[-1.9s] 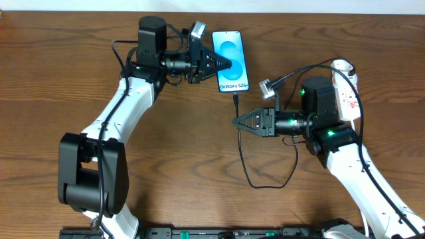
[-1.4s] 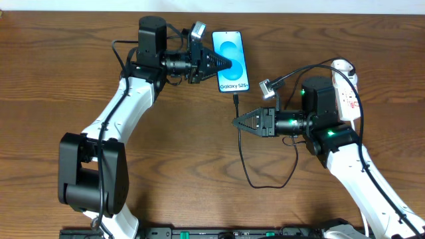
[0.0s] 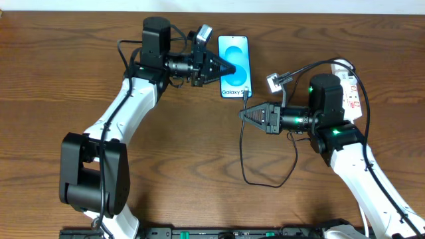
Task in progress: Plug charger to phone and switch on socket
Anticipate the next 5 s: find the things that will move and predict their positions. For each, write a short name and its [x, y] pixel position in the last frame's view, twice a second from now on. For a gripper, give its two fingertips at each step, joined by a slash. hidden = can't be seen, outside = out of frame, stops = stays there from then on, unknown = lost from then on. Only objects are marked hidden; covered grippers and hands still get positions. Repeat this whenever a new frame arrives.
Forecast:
right gripper: [239, 114]/[242, 116] [230, 123]/[232, 125] stops

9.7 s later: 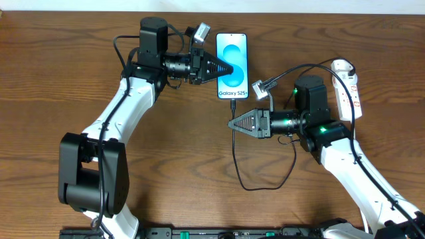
Galaxy smartphone with blue screen: [232, 66] [233, 66] [233, 65] [232, 68] [241, 74] [241, 75] [246, 78] [251, 80] [244, 84] [241, 103] [236, 110]
black charging cable: [288, 131] [290, 131] [290, 132] [291, 133] [291, 134] [292, 135] [292, 136] [293, 137] [294, 134] [297, 134] [297, 134]
left gripper: [233, 69]/[231, 71] [234, 70]/[232, 72] [233, 68]/[231, 70] [233, 71]/[231, 73] [243, 76]/[240, 79] [243, 78]/[241, 80] [248, 82]/[245, 84] [252, 87]/[249, 88] [246, 90]/[242, 92] [243, 108]/[238, 110] [238, 115]/[233, 116]
right gripper: [228, 124]/[230, 125] [234, 119]/[236, 120] [237, 120]/[242, 125] [241, 122]/[259, 145] [239, 121]/[247, 146] [240, 119]/[243, 143] [239, 119]/[246, 143] [239, 119]/[248, 143] [270, 121]/[277, 154] [284, 123]/[287, 158] [284, 126]/[287, 161]

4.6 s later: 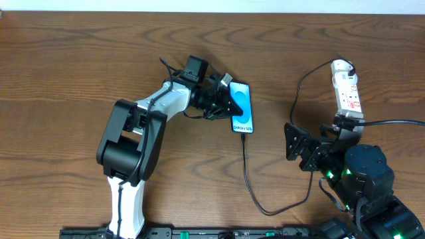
Galaxy smartphone with blue screen: [241, 108] [235, 111] [242, 116] [241, 117] [240, 118] [243, 119] stops
left gripper: [242, 112]/[238, 114] [237, 116]/[232, 116] [244, 121]/[240, 122] [244, 122]/[239, 123] [243, 123]/[239, 123] [244, 122]/[240, 123] [247, 119]/[237, 121] [211, 110]/[206, 128] [178, 108]/[178, 140] [164, 133]/[164, 169] [153, 150]/[154, 188]
right gripper: [286, 123]/[288, 159] [284, 127]/[287, 162] [287, 147]/[290, 178] [287, 148]/[290, 179] [288, 149]/[290, 179] [287, 148]/[290, 178] [287, 145]/[290, 176] [299, 144]/[295, 170] [313, 137]/[305, 159] [334, 114]/[334, 125] [347, 93]/[351, 98]

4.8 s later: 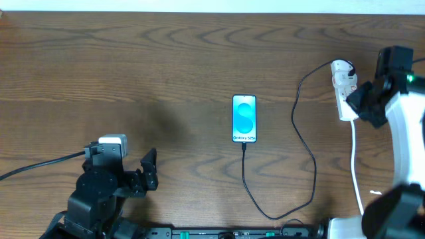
left gripper: [155, 148]/[155, 186] [151, 153]/[152, 191] [144, 157]/[146, 196] [133, 161]/[139, 201] [125, 164]/[133, 204] [125, 164]/[133, 204] [125, 164]/[133, 204] [113, 169]/[128, 199] [68, 189]/[109, 178] [71, 197]/[111, 185] [72, 200]/[112, 188]
right gripper: [347, 100]/[351, 104] [348, 84]/[352, 89] [349, 74]/[353, 80] [350, 74]/[353, 80] [350, 73]/[353, 80] [352, 73]/[355, 83] [355, 73]/[357, 84] [359, 72]/[362, 83] [372, 69]/[375, 79] [362, 73]/[364, 83] [356, 73]/[358, 83]

